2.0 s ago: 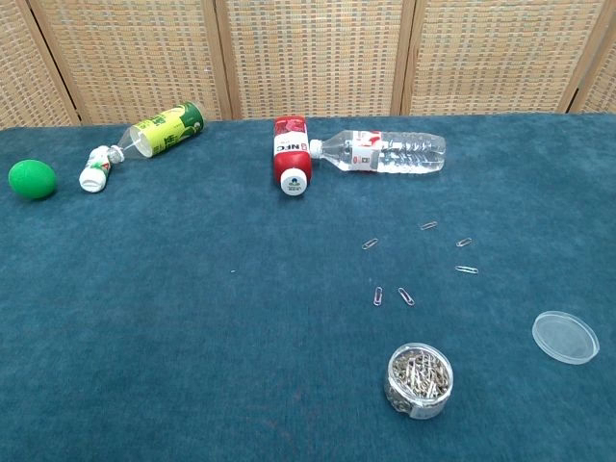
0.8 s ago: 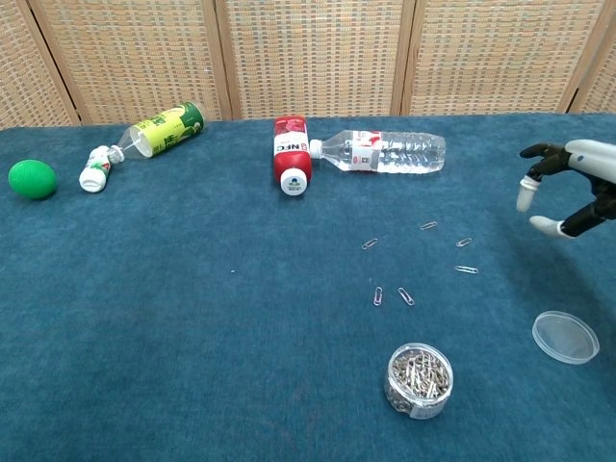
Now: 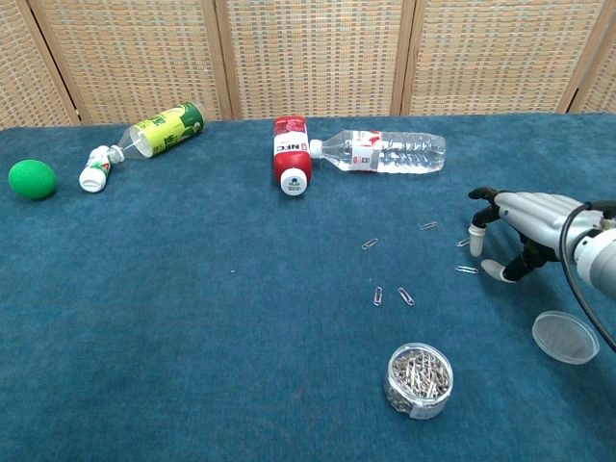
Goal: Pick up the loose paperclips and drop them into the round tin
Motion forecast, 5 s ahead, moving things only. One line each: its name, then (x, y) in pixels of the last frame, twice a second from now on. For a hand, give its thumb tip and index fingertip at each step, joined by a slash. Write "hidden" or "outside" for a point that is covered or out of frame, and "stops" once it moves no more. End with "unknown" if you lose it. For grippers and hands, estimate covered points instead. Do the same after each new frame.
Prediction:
silver paperclip: (467, 269) (467, 269) (464, 271) (455, 274) (429, 244) (404, 325) (405, 354) (409, 367) (406, 363) stops
five-fingered robot hand: (483, 263)/(475, 254) (470, 271)/(463, 263) (466, 275)/(460, 268) (454, 277)/(452, 273) (428, 247)/(425, 244) (405, 328)/(400, 326) (408, 355)/(402, 353) (416, 376)/(401, 366) (416, 355)/(389, 329) (420, 278)/(394, 249) (452, 229)/(438, 207)

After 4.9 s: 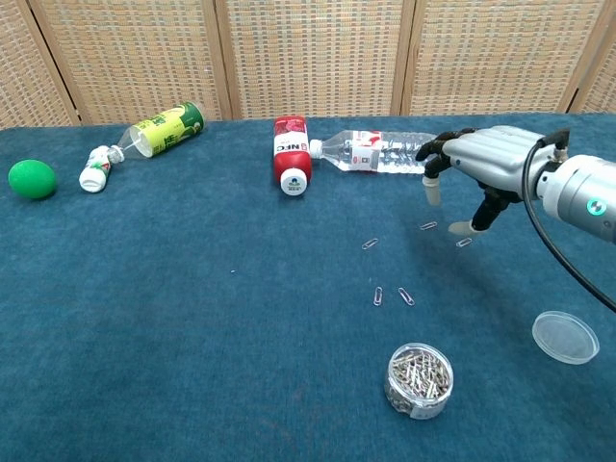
silver paperclip: (464, 243) (464, 243) (464, 243) (464, 243) (466, 241) (462, 231) (414, 284) (401, 341) (412, 357) (416, 365) (416, 368)
five-fingered robot hand: (450, 227)/(435, 204) (458, 236)/(449, 220) (464, 239)/(456, 228) (465, 244)/(458, 236) (463, 245)/(463, 240) (457, 235)/(460, 230) (410, 289)/(412, 284) (396, 346)/(398, 342) (408, 362)/(410, 356) (414, 358)/(403, 346) (410, 293)/(380, 268)

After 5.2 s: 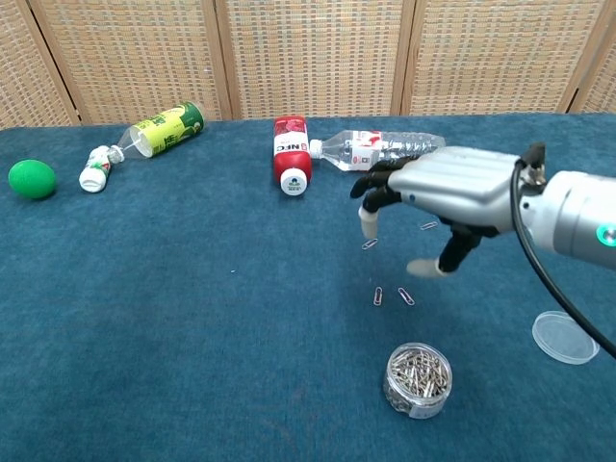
silver paperclip: (428, 225) (428, 225) (428, 225) (428, 225) (426, 223) (423, 218) (412, 230) (450, 316) (433, 365) (410, 368) (423, 375)
five-fingered robot hand: (408, 267)/(371, 237) (411, 222)/(394, 203) (417, 220)/(408, 208) (423, 228)/(418, 221) (421, 227)/(419, 223) (418, 222)/(418, 218) (407, 235)/(407, 231) (447, 322)/(446, 319) (433, 370)/(429, 366) (409, 373)/(405, 370) (430, 383)/(422, 369)

